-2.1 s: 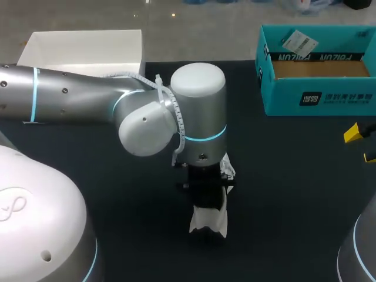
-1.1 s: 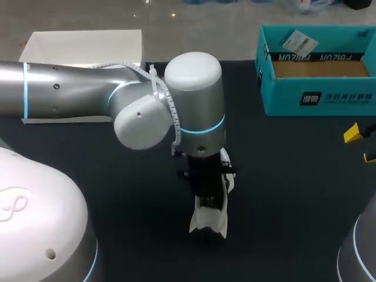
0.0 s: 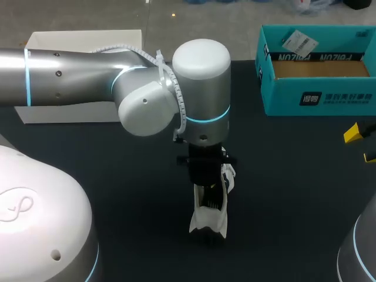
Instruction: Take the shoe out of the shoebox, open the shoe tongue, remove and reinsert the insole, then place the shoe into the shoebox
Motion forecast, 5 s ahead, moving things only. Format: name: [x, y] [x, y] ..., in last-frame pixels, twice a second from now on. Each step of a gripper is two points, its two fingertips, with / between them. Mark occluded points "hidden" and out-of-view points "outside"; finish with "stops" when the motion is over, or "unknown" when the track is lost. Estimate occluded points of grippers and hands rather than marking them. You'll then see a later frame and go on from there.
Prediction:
robot's left gripper: [210, 184]/[206, 184] [220, 185]/[199, 184] [225, 183]/[193, 181] [221, 166]/[189, 166] [209, 146]/[190, 147] [204, 132]/[197, 132] [205, 142]/[205, 142] [211, 160]/[211, 160] [212, 176]/[211, 176] [212, 168]/[212, 168] [217, 186]/[216, 186]

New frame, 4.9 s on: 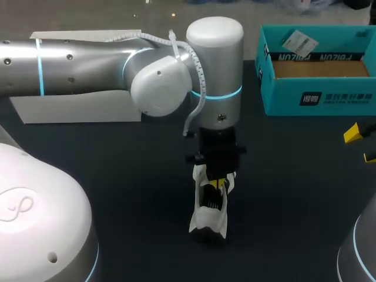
robot's left gripper: [217, 186]/[217, 186] [221, 174]/[221, 174] [212, 175]/[212, 175] [209, 179]/[209, 179] [217, 184]/[217, 184] [217, 190]/[217, 191] [214, 196]/[214, 197] [211, 203]/[207, 226] [212, 203]/[206, 235] [208, 213]/[204, 244] [209, 223]/[208, 238]

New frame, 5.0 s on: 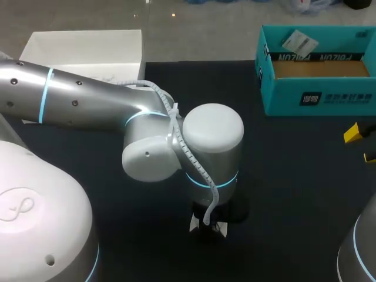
white sneaker with black logo: [211, 193] [206, 181] [206, 153] [205, 127] [205, 121] [205, 120] [205, 120] [205, 120] [192, 114] [159, 101] [127, 88]
robot's left gripper: [209, 223]/[208, 238] [210, 225]/[210, 232] [209, 197]/[209, 204] [209, 171]/[209, 178] [209, 167]/[209, 174] [209, 167]/[209, 174] [209, 167]/[209, 174] [209, 167]/[209, 174] [205, 170]/[205, 177] [166, 155]/[166, 162] [121, 129]/[120, 135]

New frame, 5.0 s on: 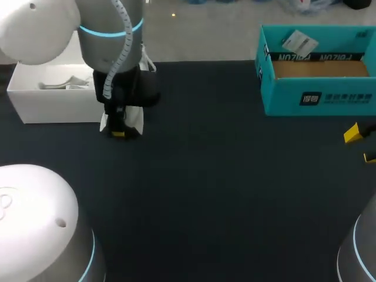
white sneaker with black logo: [127, 88] [118, 84] [92, 77] [68, 63] [53, 47] [42, 38] [33, 34] [26, 26] [25, 16] [29, 13] [35, 11]
robot's left gripper: [121, 129]/[120, 135] [106, 125]/[105, 131] [84, 119]/[82, 125] [48, 93]/[46, 98] [33, 73]/[31, 78] [35, 71]/[32, 76] [23, 70]/[20, 74] [2, 54]/outside [13, 42]/[10, 46] [16, 38]/[14, 41] [14, 33]/[10, 36]

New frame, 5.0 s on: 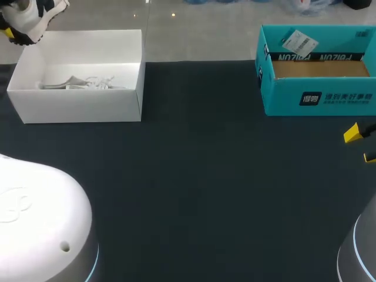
white sneaker with black logo: [35, 11] [48, 16] [54, 17] [57, 20] [63, 30] [72, 45] [79, 53] [82, 60] [84, 67] [86, 71] [86, 71]
robot's left gripper: [14, 33]/[10, 36] [11, 34]/[5, 36] [9, 32]/[3, 32] [6, 25]/[0, 25] [18, 31]/[13, 31] [32, 46]/[26, 45] [37, 54]/[32, 54] [42, 60]/[37, 59] [45, 69]/[40, 68] [49, 76]/[44, 75] [57, 66]/[37, 66]

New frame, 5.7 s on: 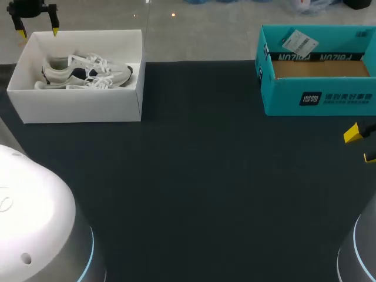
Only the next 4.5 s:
robot's left gripper: [54, 35]/[27, 37] [52, 35]/[24, 36] [52, 36]/[24, 37] [52, 36]/[24, 38] [52, 36]/[24, 38] [42, 37]/[11, 36] [39, 79]/[8, 77] [37, 79]/[7, 76] [40, 80]/[12, 77] [41, 81]/[22, 79]

